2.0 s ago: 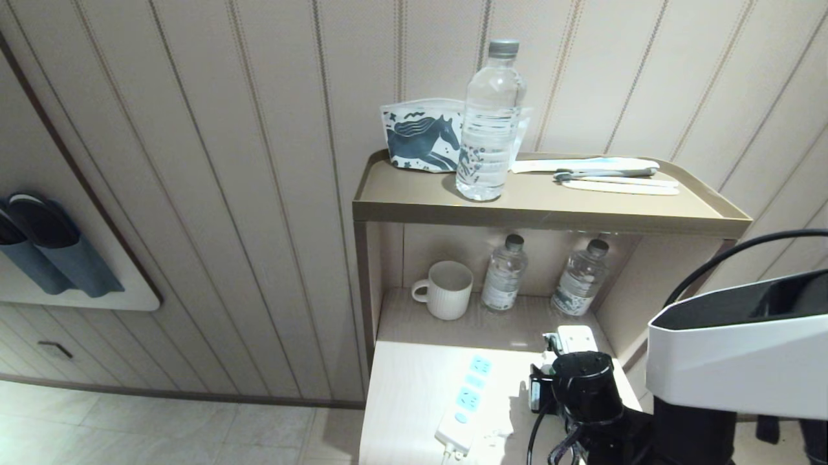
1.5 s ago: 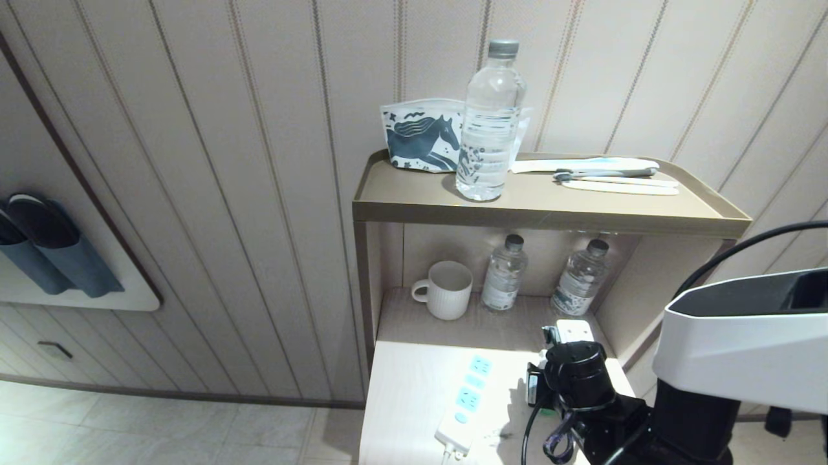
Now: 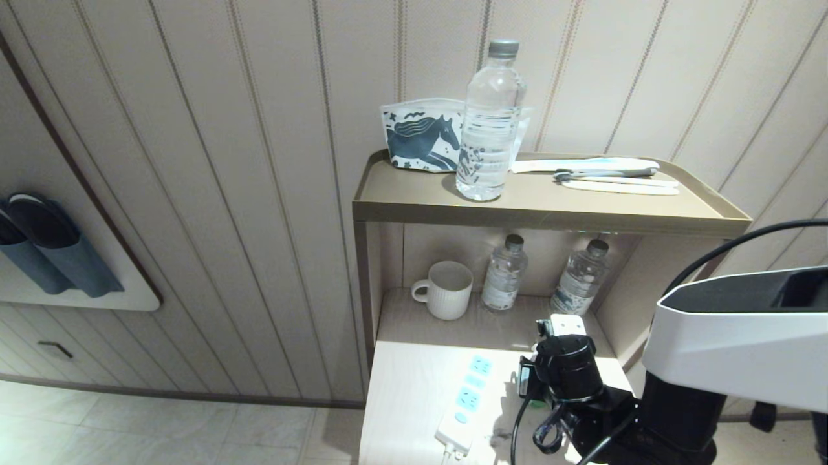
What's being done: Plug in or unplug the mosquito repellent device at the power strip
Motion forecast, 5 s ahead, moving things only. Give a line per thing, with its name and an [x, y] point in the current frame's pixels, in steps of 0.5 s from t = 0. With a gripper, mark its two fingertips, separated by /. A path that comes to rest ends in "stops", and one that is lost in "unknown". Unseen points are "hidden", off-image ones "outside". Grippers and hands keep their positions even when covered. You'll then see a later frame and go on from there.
robot's right gripper: [526, 359]/[558, 362] [525, 362]/[558, 365] [525, 363]/[558, 366] [523, 366]/[555, 368] [512, 368]/[562, 370] [515, 379]/[578, 381] [511, 364]/[577, 368] [510, 359]/[575, 361] [514, 366]/[580, 365] stops

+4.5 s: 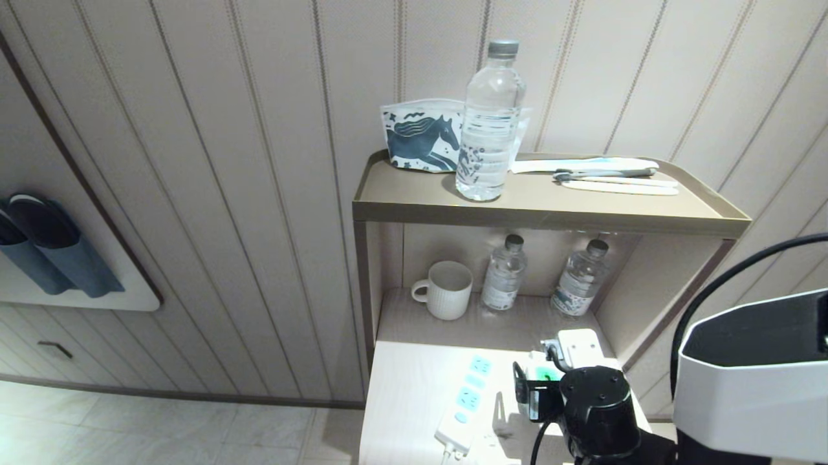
green and white mosquito repellent device: [549, 385] [552, 380] [558, 369] [563, 362] stops

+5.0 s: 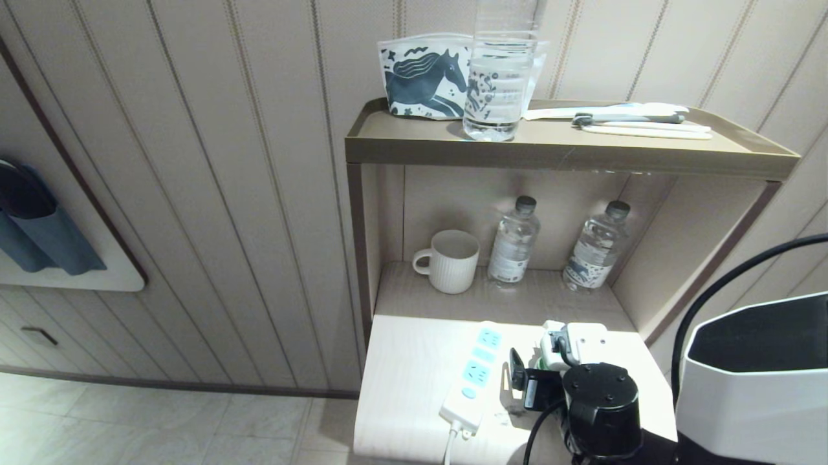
green and white mosquito repellent device: [563, 362] [563, 362] [560, 360] [567, 352] [574, 344] [600, 364] [627, 384] [623, 397] [615, 409] [606, 415] [596, 413]
robot's right gripper: [515, 351]/[585, 355] [518, 346]/[588, 351] [527, 346]/[569, 350] [531, 343]/[566, 346] [541, 329]/[580, 328] [565, 345]/[605, 336] [589, 391]/[625, 369] [598, 423]/[632, 398] [594, 438]/[627, 411] [590, 446]/[621, 416] [575, 436]/[606, 407]

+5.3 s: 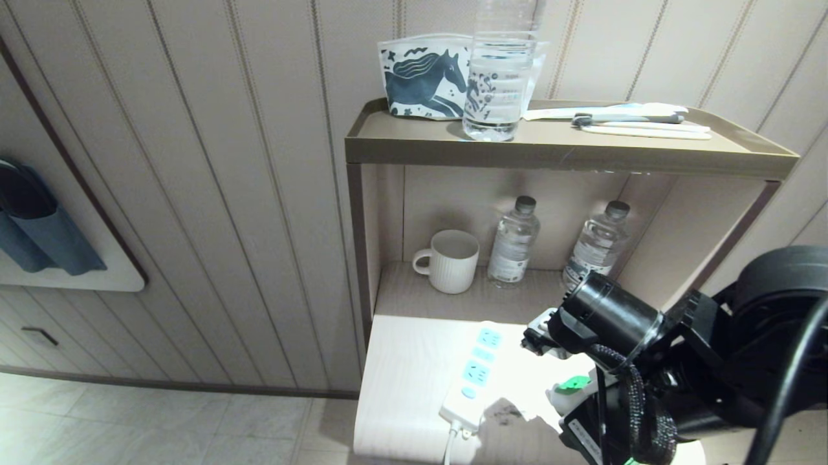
green and white mosquito repellent device: [589, 412] [583, 413] [577, 414] [554, 416] [540, 423] [531, 427] [523, 431] [512, 437] [489, 431] [484, 426] [483, 423]
robot's right gripper: [568, 437]/[600, 408] [566, 439]/[597, 410] [563, 443]/[594, 414] [533, 436]/[564, 411] [523, 444]/[554, 420] [512, 447]/[543, 425] [486, 431]/[523, 420] [489, 443]/[528, 435] [458, 442]/[497, 440] [465, 429]/[502, 433] [462, 432]/[499, 436]

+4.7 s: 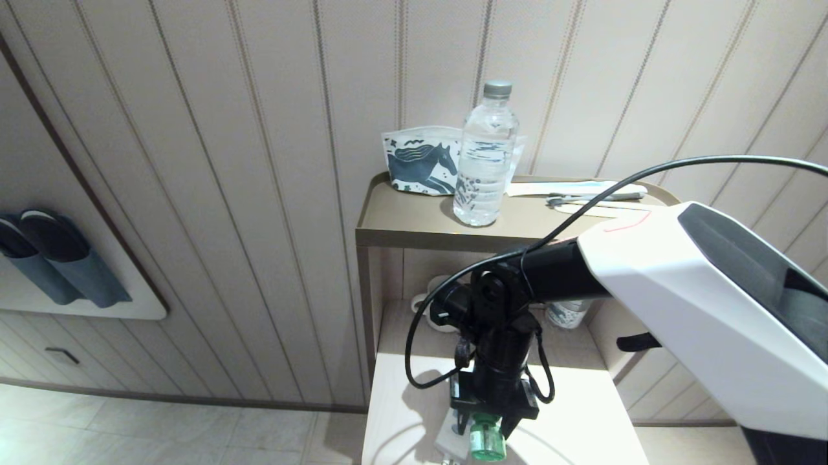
green and white mosquito repellent device: [486, 426] [482, 421] [483, 404] [480, 399] stops
robot's right gripper: [465, 431]/[502, 435] [461, 427]/[497, 432] [464, 406]/[498, 414] [460, 401]/[493, 409] [457, 399]/[489, 407] [457, 399]/[489, 406] [461, 405]/[494, 413] [459, 404]/[492, 410] stops

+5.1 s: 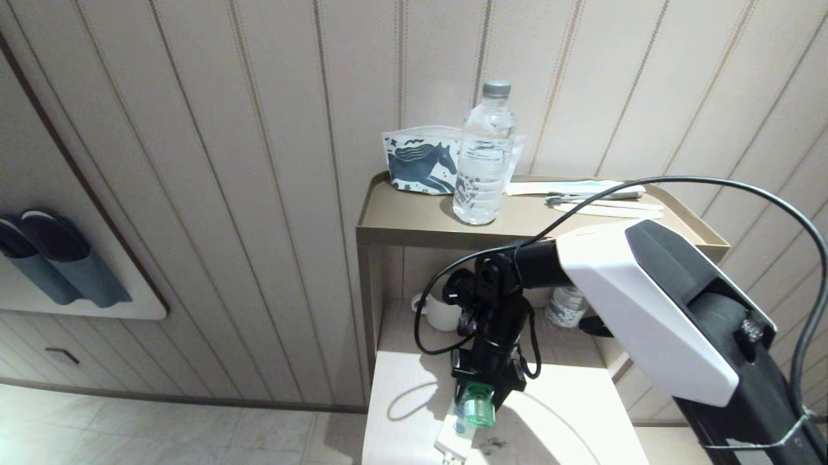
robot's right gripper: [461, 399]/[493, 406] [462, 401]/[495, 408] [466, 408]/[499, 415] [471, 414]/[504, 420] [468, 412]/[501, 417] [465, 407]/[497, 413] [464, 406]/[496, 411] [462, 402]/[494, 407] [464, 407]/[496, 411] [446, 407]/[478, 411] [448, 398]/[480, 404]

